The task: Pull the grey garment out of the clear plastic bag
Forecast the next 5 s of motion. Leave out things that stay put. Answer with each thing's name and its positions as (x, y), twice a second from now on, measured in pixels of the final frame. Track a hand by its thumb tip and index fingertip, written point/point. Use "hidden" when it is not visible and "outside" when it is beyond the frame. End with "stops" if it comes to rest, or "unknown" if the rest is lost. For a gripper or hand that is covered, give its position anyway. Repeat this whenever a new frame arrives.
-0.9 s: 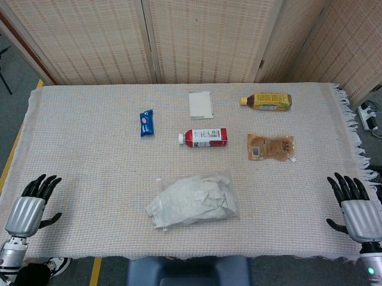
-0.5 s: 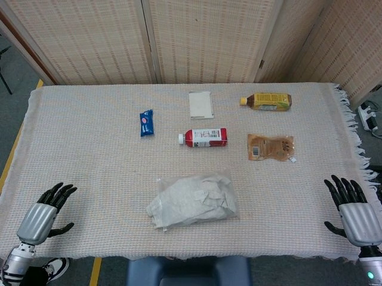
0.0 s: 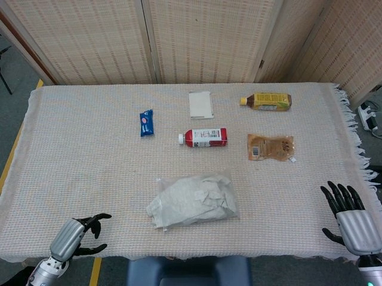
left robot hand: (106, 245)/(111, 216) (133, 247)/(135, 232) (154, 244)/(158, 232) (159, 234)/(160, 224) (160, 228)/(161, 219) (158, 224)/(159, 217) (155, 222)/(156, 217) (154, 223)/(155, 217) (155, 223)/(156, 217) (154, 220)/(155, 215) (151, 217)/(153, 212)
right robot hand: (323, 229)/(321, 187) (322, 229)/(320, 187) (324, 231)/(324, 188) (326, 230)/(325, 186) (326, 229)/(325, 186) (326, 230)/(324, 187) (317, 230)/(314, 188) (298, 223)/(293, 192) (260, 222)/(261, 209) (240, 221)/(242, 210) (233, 219)/(235, 209)

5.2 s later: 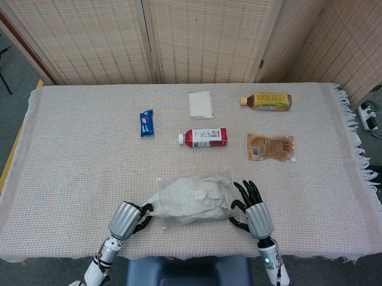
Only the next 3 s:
grey garment: (193, 200) (193, 199) (193, 198) (193, 198) (190, 201) (174, 198) (164, 196)
clear plastic bag: (197, 198) (196, 198) (196, 197) (200, 198) (220, 193) (252, 178) (270, 175)
left robot hand: (150, 216)/(152, 211) (149, 215)/(151, 209) (149, 214)/(150, 209) (143, 211)/(145, 206) (127, 202)/(128, 197) (103, 190)/(104, 185) (95, 190)/(93, 181)
right robot hand: (230, 218)/(232, 208) (231, 217)/(234, 208) (234, 212)/(236, 208) (239, 211)/(241, 207) (261, 200)/(263, 197) (294, 190)/(296, 187) (308, 192)/(314, 169)

